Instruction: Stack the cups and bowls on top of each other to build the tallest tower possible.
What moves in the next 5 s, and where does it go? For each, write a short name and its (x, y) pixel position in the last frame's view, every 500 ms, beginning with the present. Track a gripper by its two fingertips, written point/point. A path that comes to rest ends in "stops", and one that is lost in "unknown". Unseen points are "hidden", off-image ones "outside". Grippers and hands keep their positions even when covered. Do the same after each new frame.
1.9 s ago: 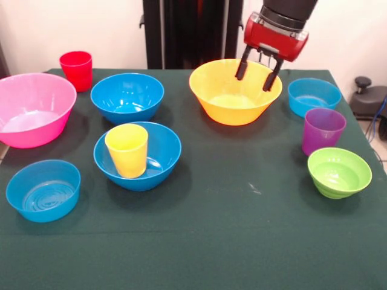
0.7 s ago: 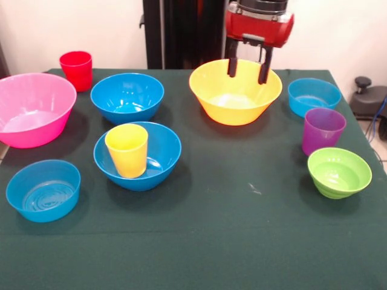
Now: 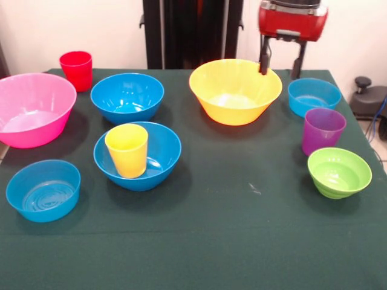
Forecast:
gripper: (293, 79)/(269, 75) (333, 81)/(308, 78) (334, 89)/(311, 87) (311, 103)/(289, 100) (302, 115)/(281, 110) (308, 111)/(286, 106) (304, 112)/(280, 107) (293, 133)/(270, 127) (285, 159)/(264, 153) (284, 168)/(264, 162) (290, 166)/(270, 160)

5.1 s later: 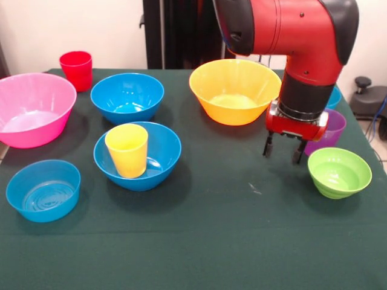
gripper: (292, 165)/(271, 159) (301, 163)/(279, 157) (316, 157)/(293, 152) (335, 153)/(312, 148) (342, 151)/(318, 147) (341, 151)/(318, 147) (339, 152)/(315, 148) (325, 156)/(302, 151) (316, 159)/(294, 153) (320, 158)/(297, 153) (326, 163)/(303, 158)

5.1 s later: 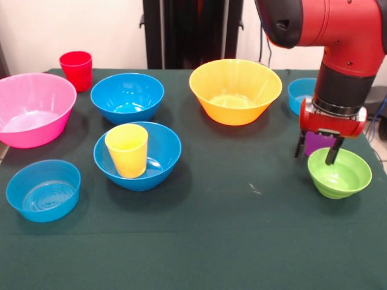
green bowl: (339, 173) (339, 173) (339, 172) (342, 173) (347, 175) (345, 177) (341, 180) (338, 181) (313, 161) (275, 136) (245, 113)
gripper: (326, 165)/(304, 160) (328, 169)/(306, 165) (325, 173)/(303, 169) (324, 178)/(305, 175) (321, 177)/(318, 177) (317, 179)/(315, 179) (311, 183)/(308, 182) (312, 181)/(310, 181) (299, 160)/(299, 160) (256, 138)/(256, 138) (213, 109)/(213, 109)

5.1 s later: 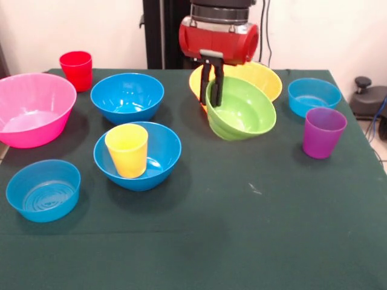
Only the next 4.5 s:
green bowl: (240, 109) (238, 89) (219, 82) (193, 81) (172, 81) (168, 80) (181, 84) (183, 94) (179, 102) (177, 97)
gripper: (210, 105)/(210, 105) (209, 88)/(209, 88) (192, 81)/(192, 81) (168, 81)/(168, 81) (146, 81)/(146, 81) (142, 81)/(142, 81) (159, 86)/(159, 86) (159, 98)/(159, 98) (154, 109)/(154, 109) (152, 101)/(152, 101)

